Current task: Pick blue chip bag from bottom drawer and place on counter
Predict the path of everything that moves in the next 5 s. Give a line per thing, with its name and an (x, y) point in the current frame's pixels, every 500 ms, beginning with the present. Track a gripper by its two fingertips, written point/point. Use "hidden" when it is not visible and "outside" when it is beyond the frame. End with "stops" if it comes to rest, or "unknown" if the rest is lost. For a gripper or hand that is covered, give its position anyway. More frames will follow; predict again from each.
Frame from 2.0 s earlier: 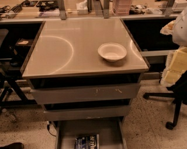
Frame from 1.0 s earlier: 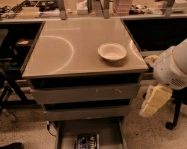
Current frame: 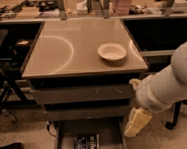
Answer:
robot gripper with yellow fingers: (130, 81)/(127, 135) (118, 98)/(115, 145) (114, 103)/(110, 148) (111, 110)/(107, 148) (109, 115)/(106, 148) (107, 117)/(104, 148) (101, 121)/(99, 148) (97, 127)/(96, 148) (94, 129)/(93, 148) (90, 129)/(88, 148) (88, 128)/(87, 148)

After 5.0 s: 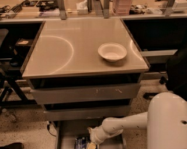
blue chip bag: (87, 143) (87, 143) (87, 143) (87, 143) (87, 143) (86, 144) (85, 147) stops
robot gripper with yellow fingers: (88, 128)/(87, 148) (87, 129)/(86, 148) (88, 130)/(86, 148) (88, 131)/(87, 148) (89, 133)/(87, 148) (88, 136)/(87, 148) (86, 140)/(85, 148) (85, 142)/(84, 148) (85, 143)/(84, 148) (84, 143)/(83, 148) (84, 142)/(82, 148)

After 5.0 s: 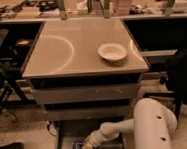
blue chip bag: (84, 147) (84, 145) (84, 144) (83, 142) (80, 140) (77, 137) (77, 136) (75, 131) (72, 125) (70, 117) (69, 104)
robot gripper with yellow fingers: (84, 142)/(82, 148) (85, 139)/(83, 145) (84, 137)/(83, 143) (83, 135)/(81, 141) (80, 131)/(78, 138) (76, 127)/(74, 135) (76, 127)/(74, 134) (73, 120)/(72, 129) (70, 114)/(69, 123) (68, 106)/(67, 115) (67, 92)/(66, 102)

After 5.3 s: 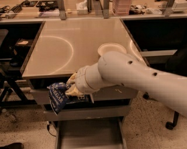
blue chip bag: (68, 95) (68, 92) (67, 85) (62, 67) (57, 55) (57, 54) (58, 52) (58, 53) (58, 56) stops
robot gripper with yellow fingers: (66, 84)/(65, 93) (67, 80)/(65, 90) (65, 74)/(64, 83) (60, 54)/(59, 64) (55, 42)/(54, 52) (55, 40)/(54, 51) (55, 38)/(54, 48) (55, 40)/(54, 49) (56, 43)/(54, 52) (56, 45)/(55, 55) (55, 44)/(55, 56)

